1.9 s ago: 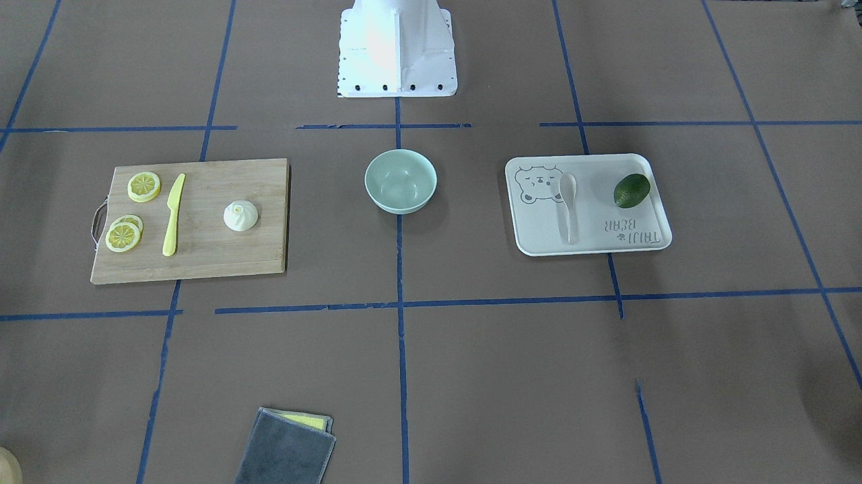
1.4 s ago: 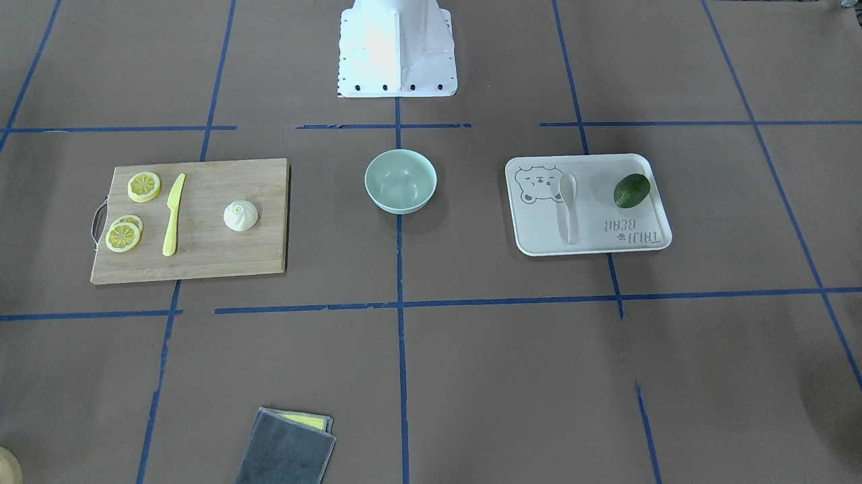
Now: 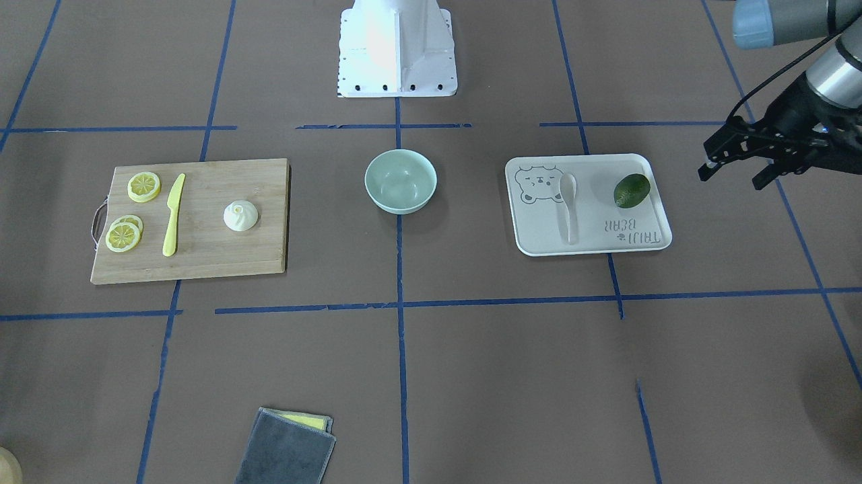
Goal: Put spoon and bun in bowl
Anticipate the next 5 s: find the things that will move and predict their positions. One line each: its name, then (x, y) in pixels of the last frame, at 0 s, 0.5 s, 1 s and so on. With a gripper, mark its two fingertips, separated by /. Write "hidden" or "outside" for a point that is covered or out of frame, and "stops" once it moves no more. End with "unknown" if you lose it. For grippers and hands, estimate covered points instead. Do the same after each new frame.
robot's left gripper: (752, 187)/(701, 180) (668, 192)/(622, 190) (615, 204)/(571, 206) (600, 212)/(559, 216) (596, 214)/(558, 217) (588, 216)/(556, 219) (585, 219)/(558, 222) (581, 220)/(562, 222) (580, 220)/(564, 222) stops
robot's right gripper: outside outside outside (12, 202)/outside (40, 198)/outside (56, 196)/(1, 200) (62, 196)/(8, 200) (64, 196)/(10, 200) (64, 196)/(10, 200) (65, 196)/(10, 200) (85, 197)/(30, 202)

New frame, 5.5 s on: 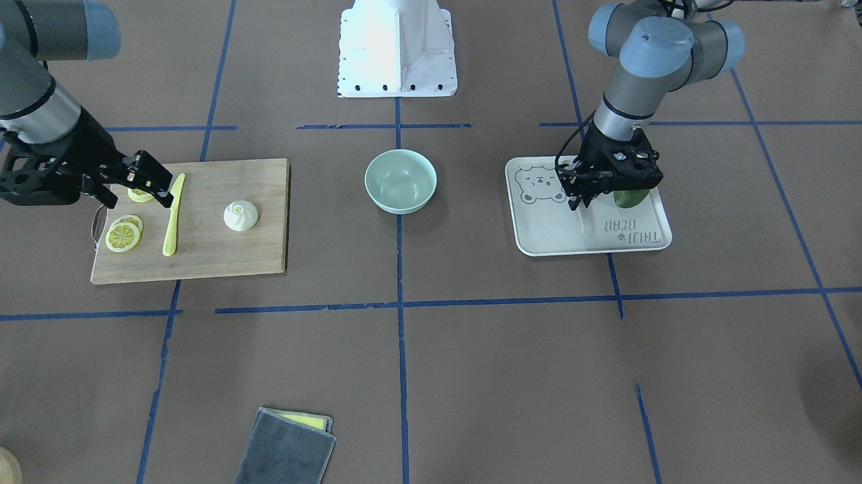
white spoon: (582, 206) (589, 204) (591, 203) (591, 203) (568, 199) (538, 194) (508, 188) (474, 187) (440, 187) (415, 190) (408, 196)
white bun: (241, 215) (241, 215) (241, 215) (241, 215) (239, 216) (237, 217) (235, 218) (232, 214) (229, 210) (239, 206) (283, 199)
robot's left gripper: (581, 210)/(573, 211) (589, 206)/(580, 207) (590, 206)/(581, 206) (590, 206)/(581, 206) (587, 206)/(578, 207) (568, 207)/(560, 208) (493, 192)/(485, 194) (429, 189)/(421, 190) (418, 189)/(409, 190) (444, 187)/(405, 192) (515, 190)/(465, 192)
robot's right gripper: (166, 205)/(113, 205) (247, 209)/(198, 209) (262, 213)/(216, 212) (263, 216)/(218, 215) (253, 223)/(223, 222) (240, 227)/(229, 227) (238, 221)/(226, 221) (235, 210)/(223, 210) (235, 209)/(223, 209) (246, 207)/(234, 208) (313, 202)/(301, 202)

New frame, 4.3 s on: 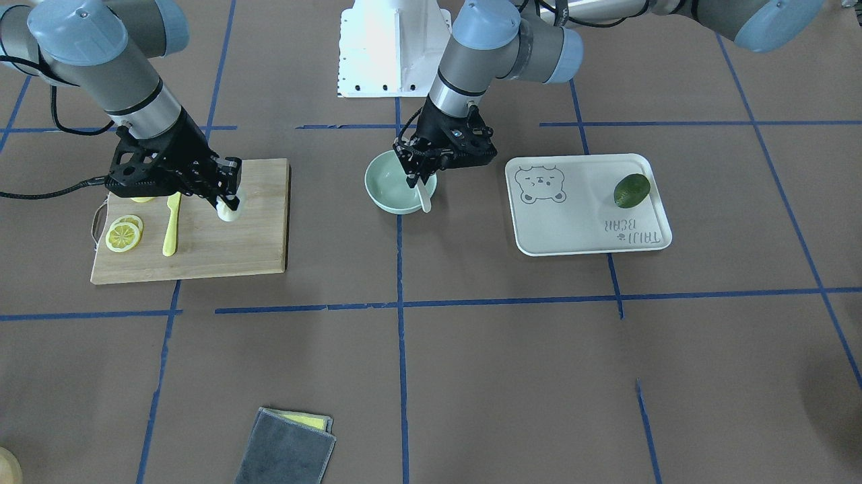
white bun: (228, 207) (261, 203) (332, 188) (384, 177) (386, 181) stops
robot's left gripper: (431, 186)/(400, 190) (487, 188)/(439, 191) (581, 201)/(528, 203) (692, 216)/(632, 217) (798, 221)/(729, 220) outside/(836, 218) outside outside outside stops
robot's right gripper: (239, 208)/(227, 209) (286, 204)/(274, 204) (362, 190)/(350, 190) (396, 178)/(380, 178) (410, 172)/(372, 174) (393, 169)/(346, 171) (277, 186)/(222, 189) (120, 200)/(59, 209) outside outside outside

